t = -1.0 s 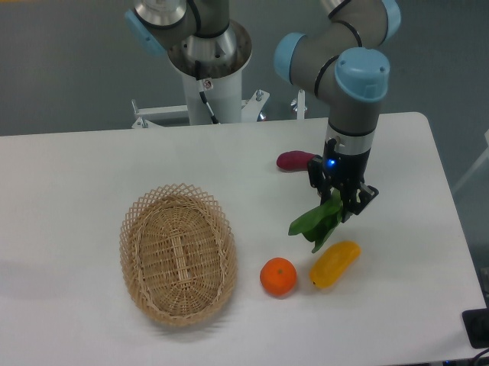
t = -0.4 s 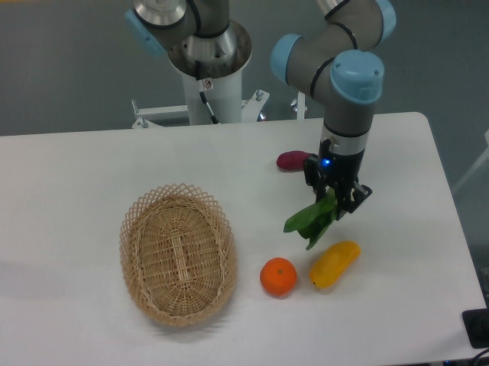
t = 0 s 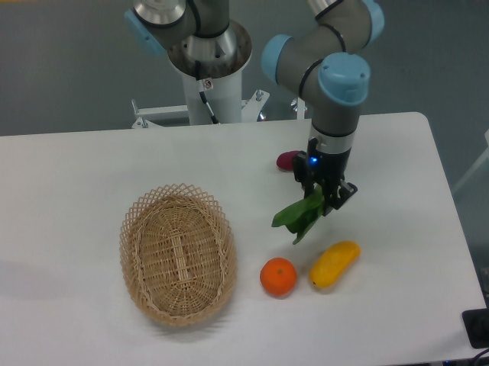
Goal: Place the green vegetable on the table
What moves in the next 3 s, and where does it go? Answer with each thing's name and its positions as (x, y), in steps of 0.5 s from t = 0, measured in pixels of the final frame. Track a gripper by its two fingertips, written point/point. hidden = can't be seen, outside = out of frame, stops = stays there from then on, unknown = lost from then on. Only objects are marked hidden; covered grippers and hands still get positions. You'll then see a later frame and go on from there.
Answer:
green leafy bok choy: (304, 210) (282, 210) (266, 212) (267, 215) stops
gripper: (327, 211)/(308, 198) (303, 212)/(288, 197) (287, 208)/(274, 192) (299, 215)/(275, 187) (341, 234)/(305, 211) (396, 211)/(354, 185) (446, 179)/(408, 152)

